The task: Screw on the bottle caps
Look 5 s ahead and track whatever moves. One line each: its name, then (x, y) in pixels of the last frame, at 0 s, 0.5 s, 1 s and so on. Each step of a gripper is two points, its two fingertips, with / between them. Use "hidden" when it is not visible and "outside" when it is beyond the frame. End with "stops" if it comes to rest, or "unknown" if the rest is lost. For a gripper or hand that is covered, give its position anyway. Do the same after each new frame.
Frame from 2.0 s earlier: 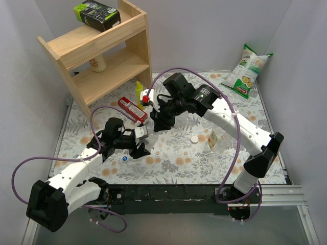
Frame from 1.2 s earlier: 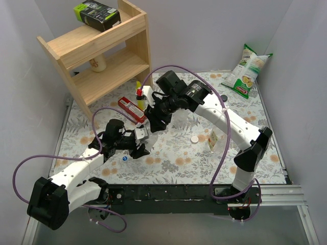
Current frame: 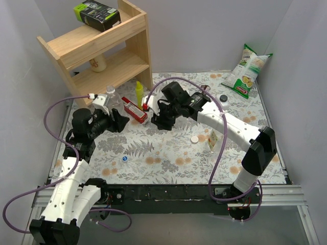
clear plastic bottle: (114, 104) (104, 95) (97, 90) (94, 88) (108, 96) (127, 109) (147, 133) (148, 137) (148, 138) (148, 138) (145, 134)
blue and white bottle cap: (125, 159) hidden hidden hidden hidden hidden (161, 124) (157, 127) (156, 128) (156, 128) hidden
robot's left gripper: (121, 115)/(129, 117) (101, 92)/(111, 93) (103, 97)/(112, 98) (105, 97)/(114, 99) (111, 99)/(119, 102) (133, 122)/(138, 128) (150, 140)/(151, 149) (149, 143)/(150, 152) (149, 142)/(150, 151) (149, 141)/(150, 150) (146, 137)/(149, 146)
robot's right gripper: (158, 129)/(159, 119) (133, 162)/(130, 150) (126, 161)/(123, 152) (125, 162)/(124, 156) (130, 161)/(128, 156) (157, 122)/(156, 115) (159, 129)/(158, 122) (157, 132)/(155, 125) (155, 133)/(153, 126) (155, 133)/(152, 126) (152, 131)/(150, 124)

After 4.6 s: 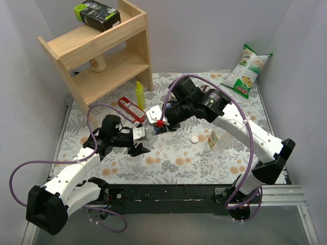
clear plastic bottle: (148, 138) (144, 133) (143, 131) (145, 133) (147, 135) (148, 134) (147, 132) (147, 132) (146, 128) (145, 125) (148, 130)
blue and white bottle cap: (156, 129) hidden hidden (151, 121) (152, 122) (153, 119) (152, 118) (152, 118) (150, 113) (148, 109) (154, 115)
robot's left gripper: (149, 141)/(150, 150) (145, 135)/(148, 144) (141, 133)/(146, 141) (145, 133)/(149, 141) (151, 143)/(153, 151) (153, 143)/(154, 151) (152, 140)/(154, 147) (150, 141)/(152, 149) (151, 139)/(153, 146) (149, 134)/(151, 141) (151, 139)/(152, 147)
robot's right gripper: (156, 134)/(153, 127) (150, 128)/(148, 121) (147, 122)/(149, 116) (149, 130)/(152, 113) (156, 134)/(153, 115) (152, 137)/(147, 118) (159, 136)/(156, 120) (152, 125)/(150, 106) (151, 132)/(148, 114) (164, 133)/(163, 114) (152, 125)/(149, 106)

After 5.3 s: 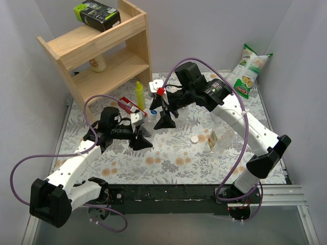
clear plastic bottle: (148, 128) (149, 121) (151, 122) (152, 124) (154, 125) (154, 123) (154, 122) (158, 130) (159, 131) (160, 131) (158, 122)
blue and white bottle cap: (153, 113) (159, 108) (163, 113) (166, 116) (168, 118) (167, 116) (167, 115) (171, 125) (172, 127) (173, 126) (169, 115)
robot's left gripper: (151, 137)/(153, 145) (148, 126)/(151, 133) (148, 129)/(150, 138) (148, 128)/(149, 137) (150, 129)/(151, 138) (148, 124)/(151, 133) (147, 128)/(150, 137) (153, 135)/(153, 145) (155, 134)/(155, 144) (156, 134)/(155, 143) (149, 122)/(152, 131)
robot's right gripper: (154, 128)/(150, 110) (160, 119)/(158, 102) (176, 110)/(178, 94) (171, 122)/(167, 106) (170, 123)/(166, 113) (166, 116)/(165, 110) (170, 102)/(170, 90) (178, 133)/(173, 117) (176, 131)/(171, 119) (173, 131)/(171, 123) (168, 118)/(169, 113)

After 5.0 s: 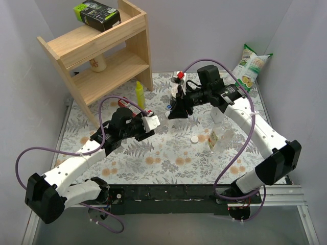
clear plastic bottle: (157, 121) (160, 121) (161, 120) (164, 111) (172, 97) (212, 67) (235, 102) (242, 114) stops
blue and white bottle cap: (169, 114) (172, 112) (172, 109) (173, 97) (181, 80) (218, 37) hidden hidden hidden hidden hidden
robot's left gripper: (149, 121)/(152, 131) (158, 127)/(161, 136) (160, 126)/(163, 135) (158, 115)/(164, 123) (154, 116)/(165, 133) (152, 129)/(160, 146) (155, 135)/(161, 153) (155, 136)/(161, 153) (152, 141)/(158, 158) stops
robot's right gripper: (168, 117)/(169, 112) (170, 117)/(171, 106) (171, 112)/(171, 103) (169, 99)/(170, 95) (177, 79)/(179, 74) (235, 44)/(241, 41) (250, 91)/(255, 89) (245, 100)/(250, 98) (245, 101)/(251, 99) (245, 103)/(252, 100) (243, 103)/(255, 100)

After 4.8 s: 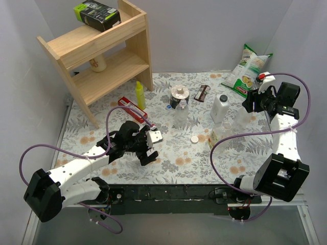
large clear labelled juice bottle: (220, 138) (220, 138) (220, 138) (221, 138) (221, 138) (214, 134) (206, 131) (209, 129) (205, 130) (170, 135) (145, 123)
robot's left gripper: (151, 142)/(156, 159) (150, 143)/(156, 160) (148, 143)/(154, 160) (147, 143)/(154, 160) (149, 142)/(155, 159) (166, 126)/(173, 142) (191, 126)/(197, 143) (201, 125)/(208, 143) (199, 130)/(202, 142) (164, 135)/(167, 150) (141, 127)/(150, 138)
robot's right gripper: (243, 103)/(254, 100) (241, 102)/(257, 97) (225, 114)/(235, 101) (218, 126)/(227, 114) (220, 124)/(225, 118) (216, 117)/(220, 111) (212, 113)/(216, 108) (212, 112)/(217, 108) (210, 117)/(216, 109) (207, 113)/(212, 103) (199, 140)/(201, 128)

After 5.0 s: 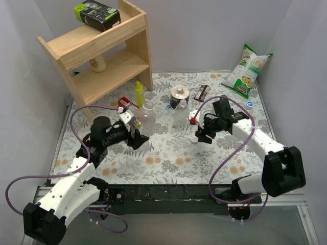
large clear labelled juice bottle: (143, 121) (139, 120) (138, 119) (147, 129) (164, 148) stops
white bottle cap: (194, 139) hidden hidden hidden (188, 130) (179, 138) (176, 141) (176, 141) (175, 140) (175, 140) (174, 138)
robot's left gripper: (140, 127)/(149, 137) (136, 126)/(145, 134) (137, 126)/(146, 134) (142, 131)/(149, 141) (161, 150)/(161, 164) (163, 149)/(162, 163) (163, 148)/(163, 162) (163, 149)/(163, 163) (161, 148)/(162, 162) (161, 148)/(163, 162) (159, 146)/(162, 160)
robot's right gripper: (198, 140)/(200, 129) (194, 146)/(195, 134) (194, 144)/(195, 135) (195, 145)/(195, 138) (187, 135)/(187, 126) (178, 143)/(176, 134) (177, 146)/(174, 137) (177, 145)/(174, 137) (176, 146)/(173, 138) (176, 144)/(173, 136) (174, 141)/(172, 133)

